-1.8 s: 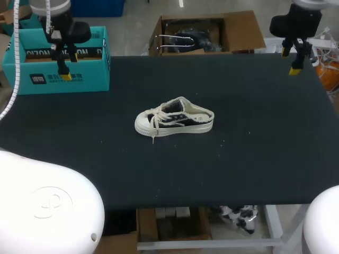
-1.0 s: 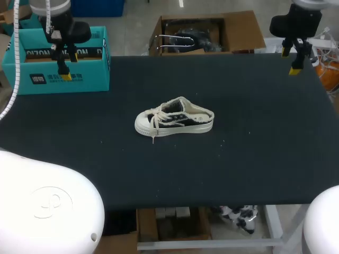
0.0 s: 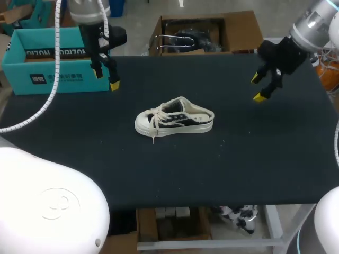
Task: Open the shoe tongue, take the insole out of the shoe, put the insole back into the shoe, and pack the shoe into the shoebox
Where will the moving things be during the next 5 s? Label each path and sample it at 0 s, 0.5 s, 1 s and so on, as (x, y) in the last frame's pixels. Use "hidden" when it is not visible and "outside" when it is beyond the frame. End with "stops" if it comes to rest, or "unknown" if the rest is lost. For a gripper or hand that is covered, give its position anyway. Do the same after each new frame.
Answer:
robot's left gripper: (107, 79) (108, 79) (136, 84) (156, 94) (162, 97) (164, 98) (169, 99) (175, 102) (177, 103) (177, 100) (170, 100)
robot's right gripper: (257, 88) (256, 92) (238, 105) (220, 113) (212, 117) (206, 120) stops

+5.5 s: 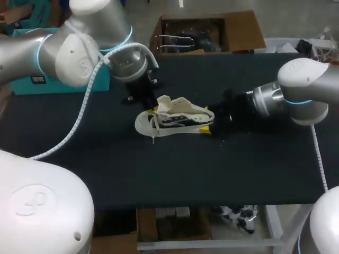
robot's left gripper: (152, 108) (144, 111) (157, 92) (170, 86) (173, 84) (180, 94) (182, 103) (180, 117) (180, 124) stops

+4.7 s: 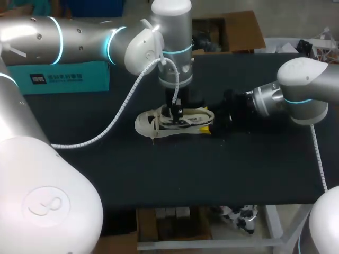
blue and white insole: (177, 121) (177, 122) (177, 121) (177, 121) (178, 119) (179, 118) (179, 117) (179, 117) (179, 113) (182, 112) (183, 112)
robot's left gripper: (180, 125) (181, 126) (183, 124) (183, 123) (183, 117) (185, 116) (190, 111) (186, 108) (183, 104) (194, 106) (198, 113)

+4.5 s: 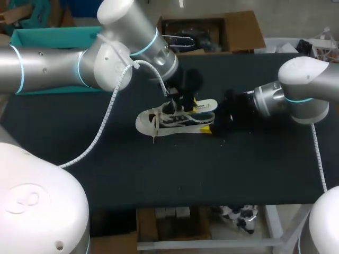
blue and white insole: (182, 112) (183, 112) (184, 112) (184, 113) (182, 111) (196, 103) (210, 93) (224, 80) (209, 72) (190, 74) (164, 78)
robot's left gripper: (194, 106) (198, 113) (201, 112) (199, 110) (198, 107) (203, 95) (218, 85) (225, 70) (207, 60) (195, 61) (158, 67)
robot's right gripper: (205, 120) (205, 120) (205, 120) (205, 120) (205, 120) (205, 120) (217, 118) (234, 106) (234, 95) (234, 89) (221, 86)

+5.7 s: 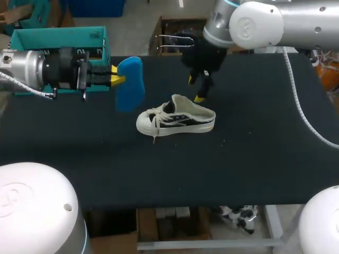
black and white canvas shoe: (176, 117) (176, 117) (177, 118) (178, 118) (180, 117) (182, 118) (186, 122) (189, 123) stops
blue and white insole: (130, 85) (112, 92) (117, 91) (121, 90) (135, 76) (150, 58) (156, 53) (159, 55) (162, 59) (167, 77) (176, 97)
robot's left gripper: (120, 74) (100, 82) (97, 84) (102, 85) (127, 68) (140, 46) (141, 43) (142, 43) (150, 45) (153, 71) (167, 85)
robot's right gripper: (196, 89) (186, 97) (184, 99) (184, 101) (190, 100) (190, 101) (197, 110) (207, 108) (214, 108) (231, 106) (241, 104)

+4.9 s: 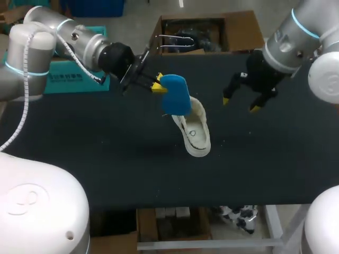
blue and white insole: (176, 95) (179, 103) (181, 99) (183, 96) (183, 96) (183, 96) (183, 96) (183, 96) (183, 96) (186, 99) (193, 104)
robot's left gripper: (164, 84) (165, 90) (165, 85) (168, 78) (168, 78) (168, 78) (168, 78) (168, 78) (168, 78) (172, 87) (181, 94)
robot's right gripper: (241, 104) (241, 104) (241, 104) (239, 107) (242, 103) (236, 99) (228, 105) (226, 113) (220, 115) (221, 118) (211, 119)

